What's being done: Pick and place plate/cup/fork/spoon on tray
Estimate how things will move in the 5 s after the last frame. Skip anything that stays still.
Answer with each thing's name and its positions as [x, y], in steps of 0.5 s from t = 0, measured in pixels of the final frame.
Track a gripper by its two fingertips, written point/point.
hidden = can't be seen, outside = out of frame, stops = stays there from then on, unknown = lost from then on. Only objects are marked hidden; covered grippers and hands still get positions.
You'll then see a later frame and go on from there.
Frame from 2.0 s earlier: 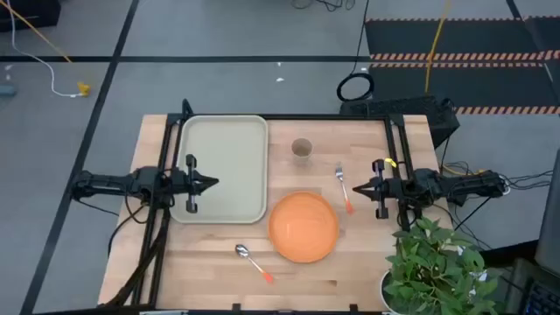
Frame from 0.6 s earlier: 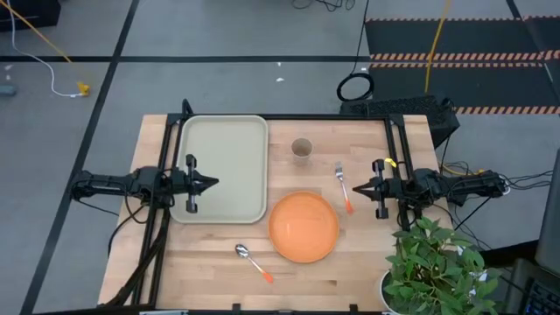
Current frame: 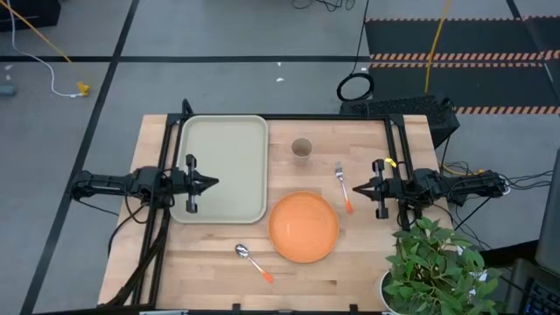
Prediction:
robot's left gripper: [219, 181]/[219, 182] [218, 180]/[218, 182] [216, 177]/[216, 179] [210, 160]/[210, 160] [232, 132]/[232, 132] [285, 125]/[285, 125] [296, 142]/[295, 148] [297, 147]/[295, 154] [298, 151]/[296, 159] [297, 156]/[294, 168] [294, 157]/[293, 161]
robot's right gripper: [353, 190]/[353, 190] [353, 190]/[353, 190] [353, 190]/[353, 190] [354, 189]/[354, 189] [357, 175]/[357, 175] [353, 177]/[353, 177] stops

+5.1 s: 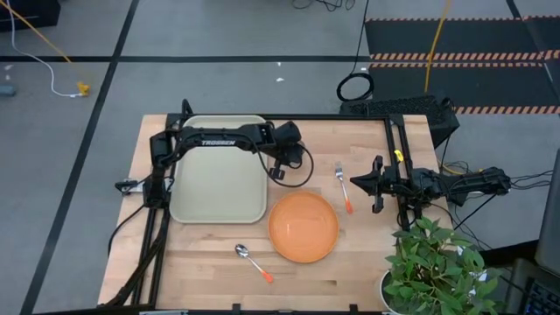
brown paper cup: [297, 153] [285, 140] [257, 114] [253, 116] stops
robot's left gripper: [293, 158]/[293, 159] [283, 148]/[283, 149] [259, 122]/[259, 122] [254, 124]/[254, 125] [252, 127]/[252, 127] [252, 129]/[252, 129] [253, 127]/[253, 128] [253, 123]/[253, 127] [255, 118]/[256, 123] [265, 161]/[264, 167] [275, 212]/[271, 223]

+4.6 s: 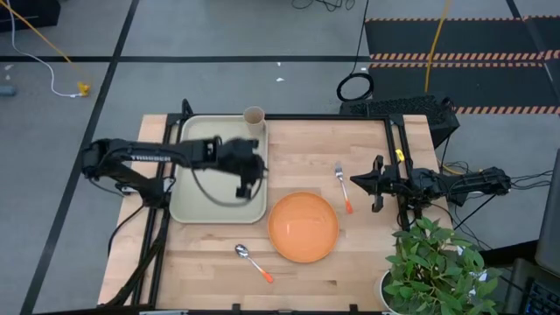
orange plate: [303, 227] [303, 227] [304, 226] [309, 224] [314, 221] [308, 207] [266, 177] [236, 157] [230, 156] stops
robot's left gripper: [268, 172]/[267, 178] [277, 221]/[273, 233] [279, 243]/[274, 254] [281, 245]/[275, 252] [288, 251]/[288, 252] [290, 236]/[289, 236] [257, 210]/[257, 211] [239, 190]/[239, 191] [233, 183]/[233, 184] stops
robot's right gripper: [351, 178]/[351, 178] [350, 180]/[350, 180] [347, 181]/[347, 181] [345, 186]/[345, 186] [345, 187]/[345, 187] [345, 183]/[345, 183] [347, 174]/[347, 174] [348, 168]/[348, 168] [348, 166]/[348, 166] [348, 165]/[348, 165] [345, 169]/[345, 169]

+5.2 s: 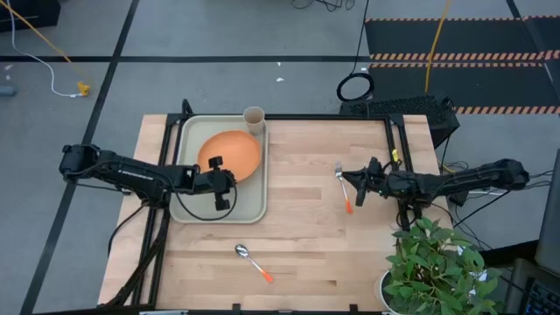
fork with orange handle: [344, 188] [344, 188] [344, 188] [344, 188] [342, 187] [341, 186] [338, 184] [335, 182] [323, 174] [309, 175] [306, 179]
robot's left gripper: [237, 181]/[237, 183] [236, 178]/[237, 185] [250, 164]/[252, 172] [257, 161]/[259, 168] [257, 160]/[259, 168] [257, 160]/[259, 168] [257, 160]/[259, 168] [257, 160]/[259, 168] [258, 164]/[260, 172] [280, 182]/[281, 196] [301, 181]/[303, 202]
robot's right gripper: [341, 174]/[342, 173] [335, 177]/[338, 173] [339, 180]/[342, 178] [338, 184]/[341, 182] [336, 185]/[340, 182] [339, 182]/[342, 180] [338, 184]/[341, 181] [338, 182]/[339, 182] [317, 172]/[317, 172] [303, 172]/[303, 171] [303, 176]/[303, 176]

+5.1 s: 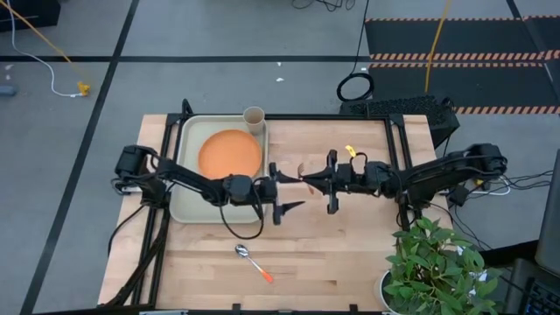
fork with orange handle: [305, 179] [302, 182] [303, 185] [302, 186] [302, 186] [295, 181] [273, 168] [273, 169] [275, 170] [277, 172] [280, 174]
robot's left gripper: [303, 182]/[305, 202] [313, 188]/[314, 203] [311, 187]/[312, 197] [307, 186]/[308, 192] [307, 186]/[307, 189] [300, 180]/[300, 181] [279, 161]/[279, 162] [274, 164]/[275, 164] [276, 165]/[276, 165] [276, 165]/[276, 166] [274, 166]/[278, 176]

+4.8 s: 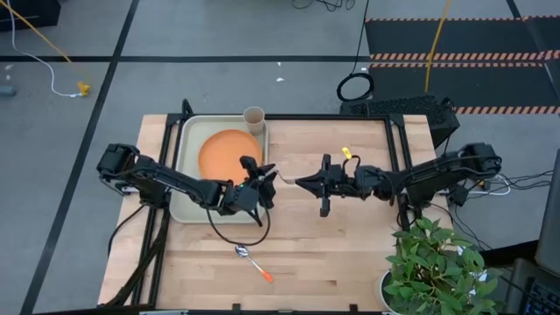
fork with orange handle: [278, 173] [283, 176] [283, 192] [283, 207] [285, 211] [286, 215] [288, 219] stops
robot's left gripper: [275, 165]/[278, 171] [276, 177]/[279, 191] [283, 195]/[281, 210] [283, 199]/[280, 214] [291, 207]/[286, 220] [293, 211]/[289, 221] [292, 212]/[289, 221] [291, 215]/[288, 223] [292, 214]/[289, 223] [292, 217]/[290, 223] [290, 220]/[290, 221]
robot's right gripper: [295, 181]/[295, 181] [295, 184]/[295, 184] [297, 205]/[297, 205] [301, 218]/[301, 218] [306, 229]/[306, 229] stops

